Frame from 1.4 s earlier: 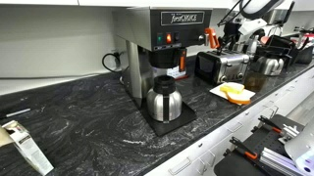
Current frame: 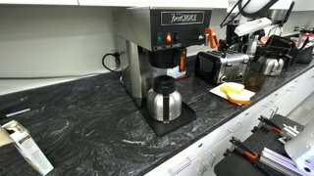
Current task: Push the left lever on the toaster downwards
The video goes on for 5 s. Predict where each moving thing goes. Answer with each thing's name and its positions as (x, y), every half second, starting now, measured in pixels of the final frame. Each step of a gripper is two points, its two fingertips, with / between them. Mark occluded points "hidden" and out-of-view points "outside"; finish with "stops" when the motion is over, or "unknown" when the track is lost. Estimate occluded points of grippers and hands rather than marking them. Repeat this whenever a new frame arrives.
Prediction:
gripper: (238, 52)/(224, 57) (240, 51)/(225, 57) (240, 51)/(225, 57) (240, 51)/(225, 57) (242, 53)/(227, 58) (241, 55)/(226, 58) (241, 55)/(226, 59) (241, 56)/(227, 58) (237, 62)/(228, 64) (232, 63)/(229, 64) (229, 63)/(229, 63)

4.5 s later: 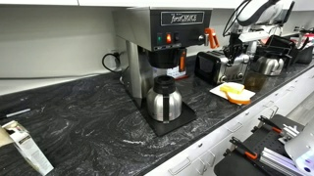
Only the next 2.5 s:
black toaster lever: (229, 65) (229, 65) (229, 66) (228, 69) (228, 71) (228, 71)
gripper: (231, 63)/(230, 64) (229, 63)/(229, 63) (228, 64)/(227, 64) (227, 66)/(227, 66) (227, 68)/(226, 68) (225, 73)/(225, 73)

